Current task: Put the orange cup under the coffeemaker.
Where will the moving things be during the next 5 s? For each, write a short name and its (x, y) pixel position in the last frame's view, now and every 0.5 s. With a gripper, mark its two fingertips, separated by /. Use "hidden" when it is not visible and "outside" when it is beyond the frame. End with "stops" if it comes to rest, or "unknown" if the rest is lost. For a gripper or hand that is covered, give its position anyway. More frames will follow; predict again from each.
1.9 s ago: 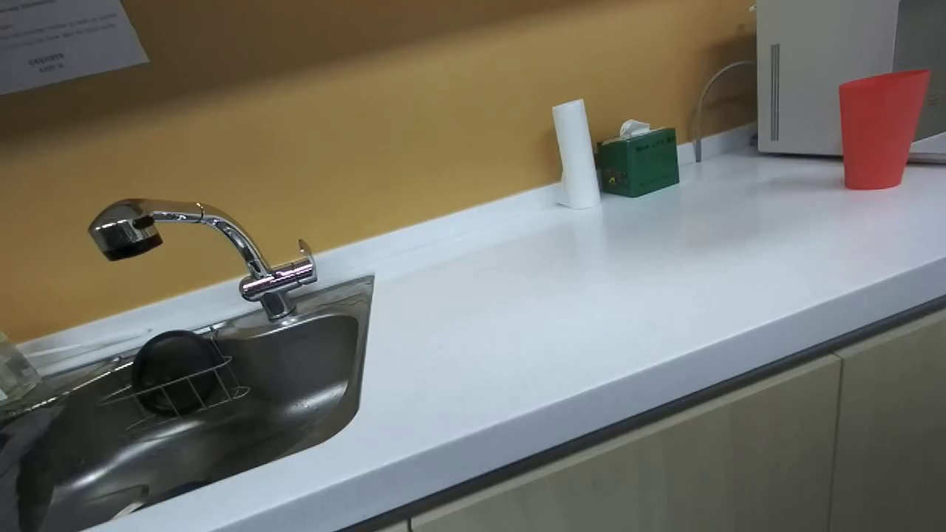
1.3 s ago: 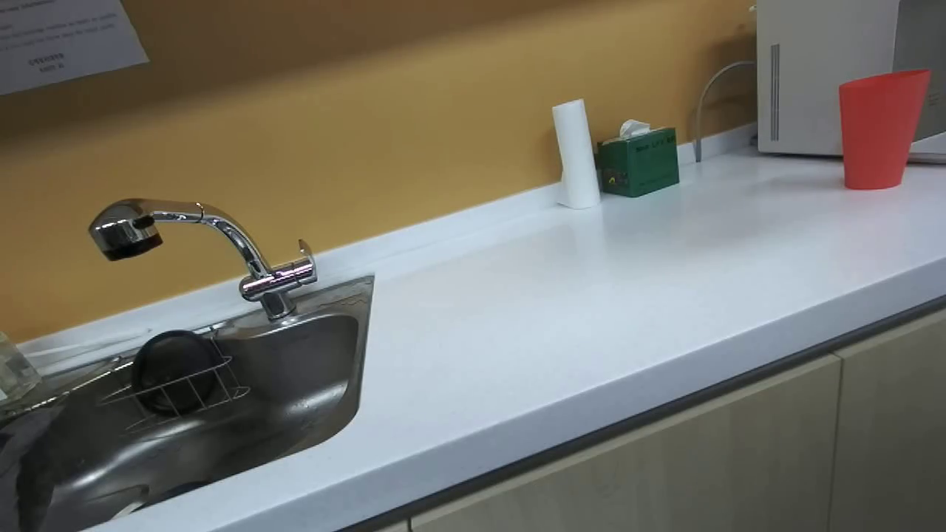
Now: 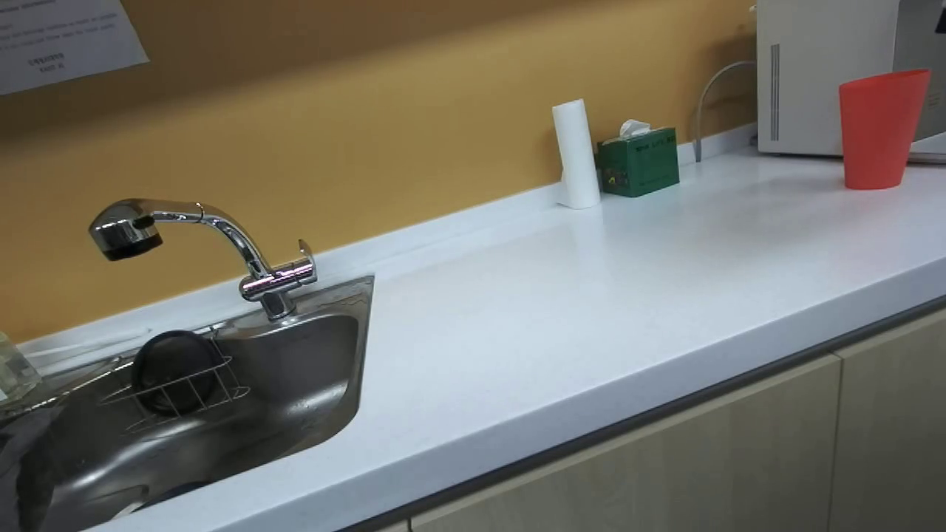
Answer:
orange plastic cup: (879, 127) (879, 127) (879, 127) (879, 127) (879, 127) (879, 127) (879, 127) (877, 127) (867, 127) (864, 128) (854, 128)
black robot gripper: (939, 28)/(944, 24) (931, 43)/(944, 36) (928, 53)/(944, 44) (929, 65)/(944, 56) (921, 96)/(944, 88) (895, 131)/(944, 119) (884, 139)/(942, 126) (850, 155)/(921, 140) (843, 154)/(909, 135) (845, 134)/(909, 115) (835, 135)/(887, 120)

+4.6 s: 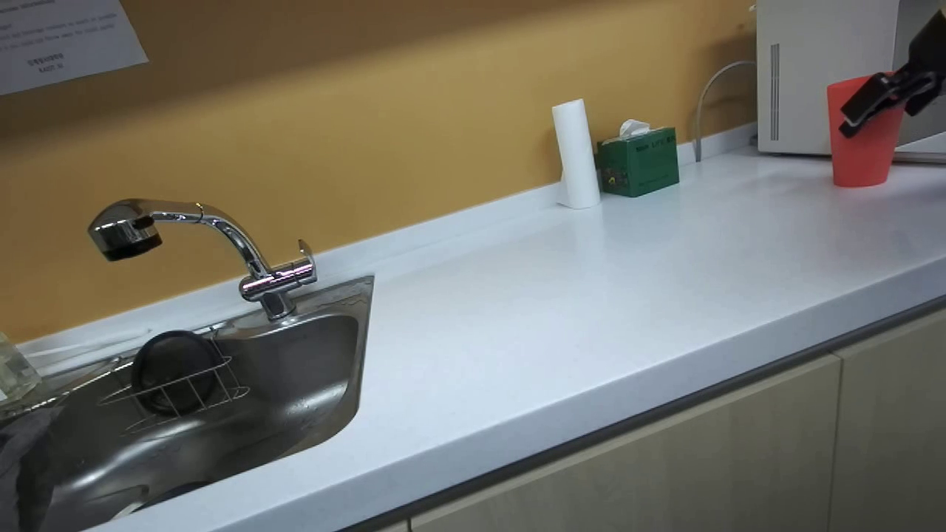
orange plastic cup: (863, 129) (852, 127) (850, 112) (896, 87) (942, 71) hidden hidden hidden hidden hidden hidden
black robot gripper: (846, 130)/(909, 111) (832, 137)/(881, 122) (830, 124)/(874, 111) (883, 99)/(910, 88) (936, 83)/(944, 74) outside outside outside outside outside outside

